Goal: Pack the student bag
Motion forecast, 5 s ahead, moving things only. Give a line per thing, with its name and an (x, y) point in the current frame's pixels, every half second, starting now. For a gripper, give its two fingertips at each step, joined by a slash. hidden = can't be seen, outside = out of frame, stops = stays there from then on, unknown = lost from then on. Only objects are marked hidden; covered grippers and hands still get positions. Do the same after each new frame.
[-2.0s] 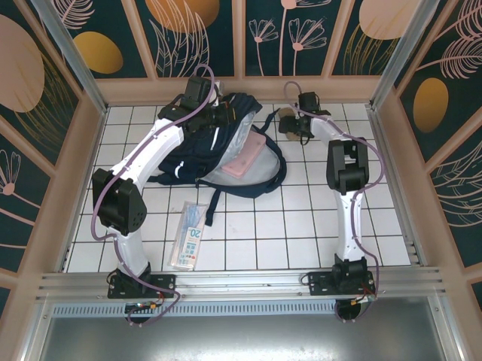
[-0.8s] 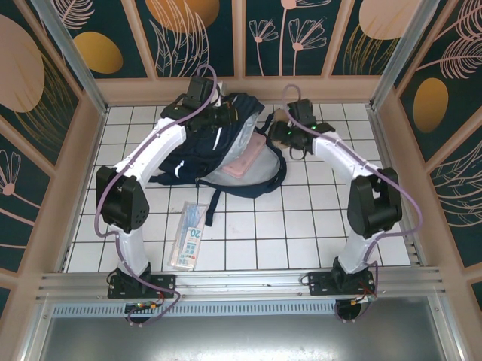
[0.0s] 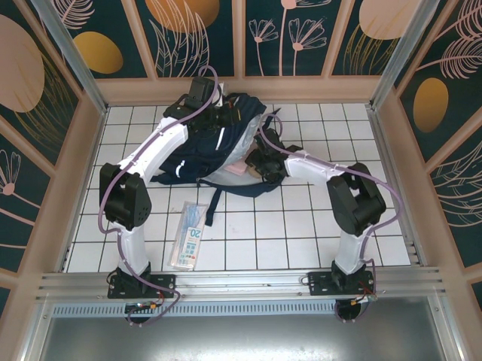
clear plastic stationery pack: (189, 235) (189, 235) (189, 235) (189, 235) (190, 235) (195, 228) (199, 220) (202, 219) (204, 220) (208, 216) (226, 201)
robot's left gripper: (236, 116)/(236, 116) (236, 116)/(236, 116) (238, 117)/(238, 117) (221, 120)/(236, 117) (181, 135)/(198, 129) (177, 188)/(190, 182) (183, 211)/(193, 206) (190, 214)/(197, 210) (194, 220)/(199, 216) (192, 214)/(199, 209) (196, 172)/(204, 167)
robot's right gripper: (252, 162)/(264, 172) (251, 154)/(269, 166) (239, 192)/(243, 193) (204, 213)/(206, 213) (191, 212)/(192, 211) (208, 199)/(212, 199) (218, 206)/(229, 205) (217, 209)/(228, 211) (208, 206)/(216, 210) (212, 209)/(212, 209) (227, 185)/(228, 185)

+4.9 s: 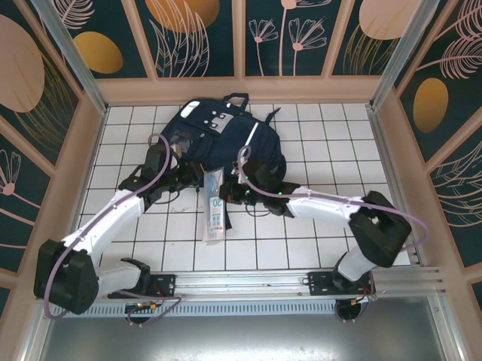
navy blue backpack: (220, 146) (220, 146) (220, 146) (217, 150) (211, 157) (215, 165) (223, 165) stops
clear plastic stationery pack: (215, 205) (274, 181) (286, 184) (292, 185) (284, 186) (277, 184) (259, 178) (244, 172) hidden hidden hidden
robot's left gripper: (194, 176)/(201, 172) (223, 153)/(232, 151) (246, 147)/(260, 149) (254, 153)/(255, 153) (235, 170)/(235, 170) (243, 160)/(243, 160) (244, 141)/(244, 141) (242, 142)/(242, 142) (241, 143)/(242, 143) (251, 151)/(251, 151) (254, 155)/(254, 155)
robot's right gripper: (219, 192)/(220, 193) (286, 171)/(286, 171) (305, 173)/(306, 174) (303, 176)/(303, 176) (295, 175)/(295, 176) (291, 173)/(291, 174) (270, 170)/(270, 170) (248, 160)/(249, 161) (258, 151)/(269, 161) (283, 166)/(294, 176) (282, 191)/(290, 197)

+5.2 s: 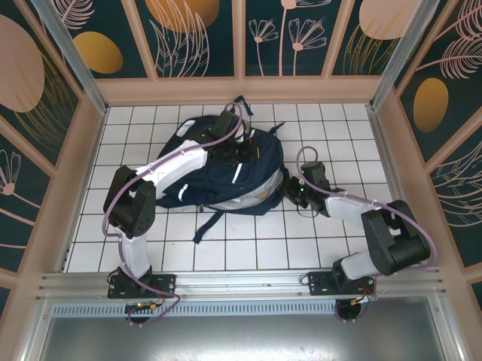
navy blue backpack: (223, 165) (222, 159) (221, 157) (221, 157) (221, 157) (221, 157) (221, 157) (221, 157) (223, 155) (214, 156) (203, 156)
robot's left gripper: (255, 155)/(255, 155) (245, 148)/(256, 145) (191, 180)/(201, 173) (188, 191)/(197, 183) (191, 192)/(198, 185) (191, 192)/(199, 185) (189, 201)/(196, 193) (192, 205)/(199, 196) (200, 197)/(200, 197) (181, 194)/(181, 194) (165, 200)/(173, 190)
robot's right gripper: (281, 188)/(285, 191) (284, 163)/(289, 166) (282, 160)/(290, 165) (240, 185)/(248, 185) (225, 200)/(233, 199) (217, 200)/(225, 198) (211, 205)/(220, 203) (216, 204)/(216, 204) (220, 201)/(221, 200) (253, 194)/(254, 193) (240, 195)/(240, 195)

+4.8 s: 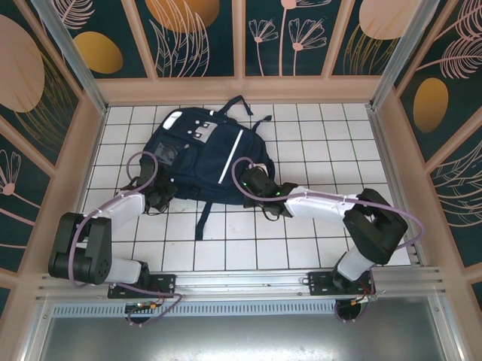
navy blue backpack: (208, 156) (197, 156) (191, 156) (190, 156) (190, 156) (196, 158) (205, 159) (213, 161) (215, 160) (216, 159) (211, 159)
robot's left gripper: (170, 193)/(171, 193) (181, 210)/(188, 200) (193, 218)/(199, 206) (190, 214)/(196, 200) (195, 205)/(195, 205) (173, 211)/(173, 211) (173, 205)/(174, 205) (157, 189)/(165, 180) (173, 207)/(181, 194) (190, 197)/(190, 197) (183, 193)/(183, 193)
robot's right gripper: (251, 193)/(251, 193) (225, 200)/(225, 200) (209, 208)/(210, 208) (209, 208)/(209, 208) (209, 209)/(209, 208) (235, 198)/(235, 198) (245, 194)/(245, 194) (214, 218)/(214, 217) (206, 216)/(207, 216) (208, 215)/(208, 214) (222, 199)/(222, 199)

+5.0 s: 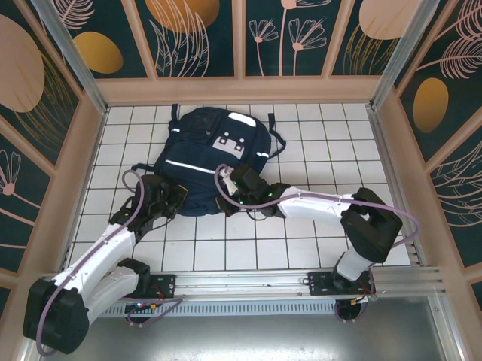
navy blue backpack: (211, 159) (200, 160) (199, 161) (197, 157) (194, 162) (195, 163) (194, 165) (194, 165) (185, 162) stops
robot's left gripper: (183, 193)/(183, 193) (173, 196)/(173, 195) (174, 196)/(174, 196) (168, 186)/(168, 186) (155, 194)/(155, 193) (151, 200)/(160, 189) (176, 215)/(186, 200) (185, 215)/(194, 203) (167, 208)/(178, 192) (181, 220)/(190, 205) (181, 212)/(187, 204)
robot's right gripper: (222, 200)/(222, 199) (247, 184)/(248, 184) (247, 184)/(247, 183) (248, 174)/(249, 174) (270, 153)/(283, 155) (265, 162)/(278, 163) (239, 186)/(249, 184) (223, 188)/(226, 188) (197, 198)/(200, 197) (212, 204)/(220, 200) (211, 203)/(219, 200)

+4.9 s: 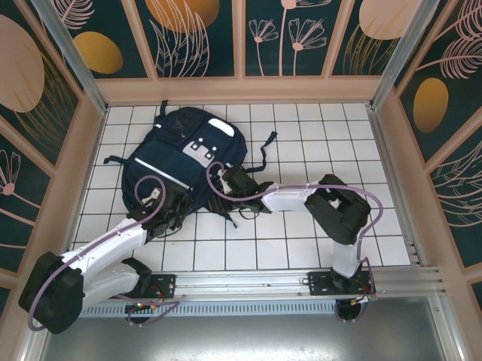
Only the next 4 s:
navy blue backpack: (183, 162) (183, 162) (182, 162) (187, 160) (201, 159) stops
robot's left gripper: (181, 213)/(187, 204) (183, 208)/(183, 207) (179, 202)/(179, 202) (191, 201)/(191, 201) (222, 187)/(240, 172) (141, 169)/(166, 154) (109, 187)/(133, 173) (116, 169)/(141, 158) (125, 167)/(151, 161)
robot's right gripper: (213, 203)/(221, 201) (212, 201)/(214, 201) (224, 191)/(224, 191) (243, 176)/(256, 175) (281, 149)/(305, 153) (319, 161)/(346, 167) (324, 164)/(351, 171) (332, 162)/(357, 168) (330, 160)/(355, 166)

